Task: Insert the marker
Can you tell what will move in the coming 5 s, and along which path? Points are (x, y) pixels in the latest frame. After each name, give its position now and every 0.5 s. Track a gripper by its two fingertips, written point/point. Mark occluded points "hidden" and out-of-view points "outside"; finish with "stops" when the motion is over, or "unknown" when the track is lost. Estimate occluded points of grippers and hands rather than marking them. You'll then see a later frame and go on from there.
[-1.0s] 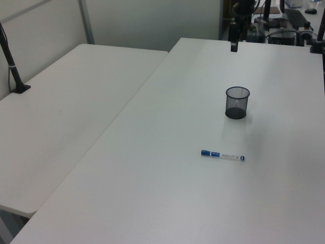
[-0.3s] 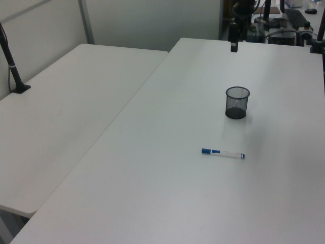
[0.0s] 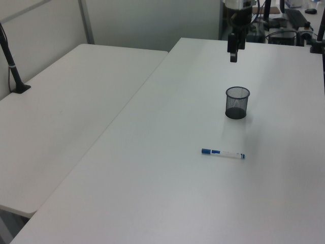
blue and white marker: (223, 154) (223, 154) (223, 154) (223, 154) (223, 154) (222, 152) (217, 134) (215, 97) (224, 79) (228, 85) (231, 91)
gripper: (241, 49)/(234, 61) (235, 74)/(232, 87) (223, 107)/(221, 122) (216, 133)/(212, 148) (213, 148)/(211, 157) (211, 152)/(210, 155) (204, 137)/(202, 140) (204, 88)/(202, 90) (216, 72)/(214, 74) (220, 80)/(218, 82) (222, 77)/(219, 82)

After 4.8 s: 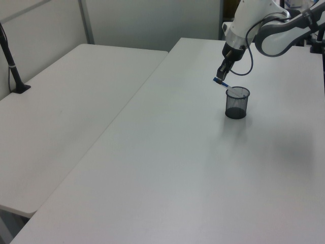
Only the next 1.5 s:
blue and white marker: (230, 88) (232, 94) (235, 99) (235, 99)
gripper: (222, 80)/(219, 83) (225, 71)/(217, 80) (225, 62)/(216, 74) (237, 49)/(230, 60)

